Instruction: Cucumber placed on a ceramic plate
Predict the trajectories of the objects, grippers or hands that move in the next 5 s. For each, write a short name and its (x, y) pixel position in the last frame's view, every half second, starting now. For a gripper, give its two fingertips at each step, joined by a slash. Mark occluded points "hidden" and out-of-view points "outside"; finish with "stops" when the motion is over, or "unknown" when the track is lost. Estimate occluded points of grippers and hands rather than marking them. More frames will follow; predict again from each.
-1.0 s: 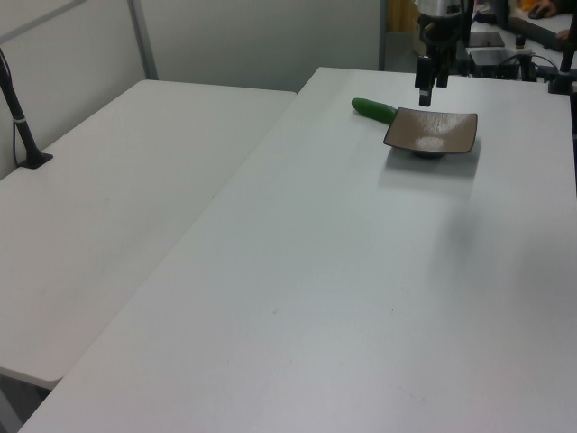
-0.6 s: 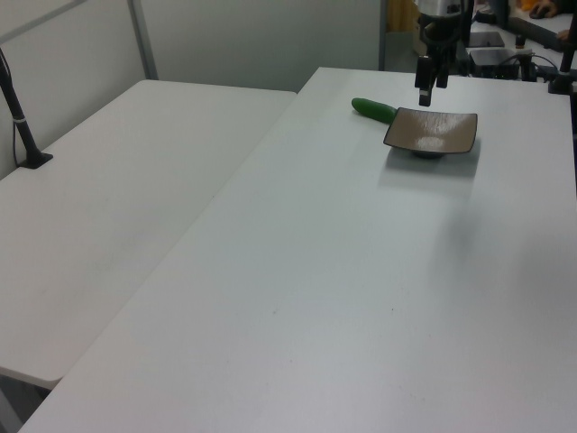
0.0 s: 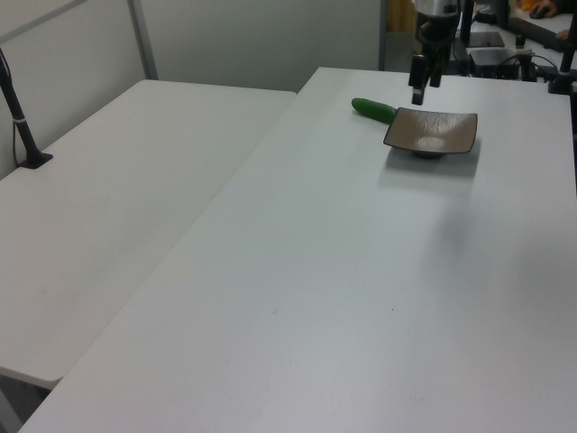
green cucumber: (375, 111) (375, 111) (375, 111) (375, 111) (375, 111) (375, 111) (372, 106) (368, 74) (384, 67) (411, 108) (420, 127)
gripper: (433, 88)/(417, 105) (397, 77)/(376, 89) (378, 82)/(354, 91) (385, 92)/(361, 100) (393, 99)/(369, 108) (392, 111)/(371, 120) (385, 113)/(374, 117) (379, 80)/(368, 84) (395, 74)/(383, 77) (423, 112)/(411, 117) (430, 106)/(406, 115)

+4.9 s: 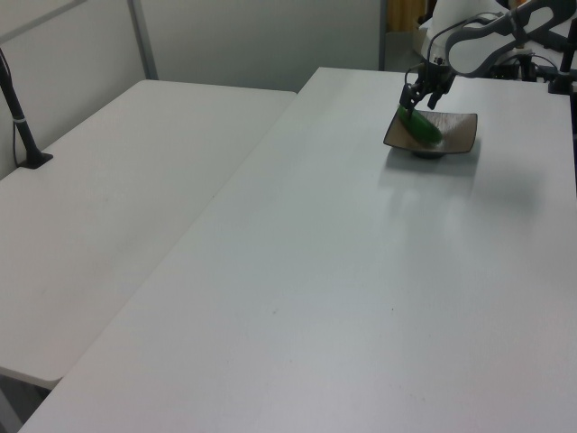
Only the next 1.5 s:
gripper: (429, 109)/(408, 117) (436, 94)/(410, 106) (446, 94)/(430, 115) (438, 100)/(423, 116)

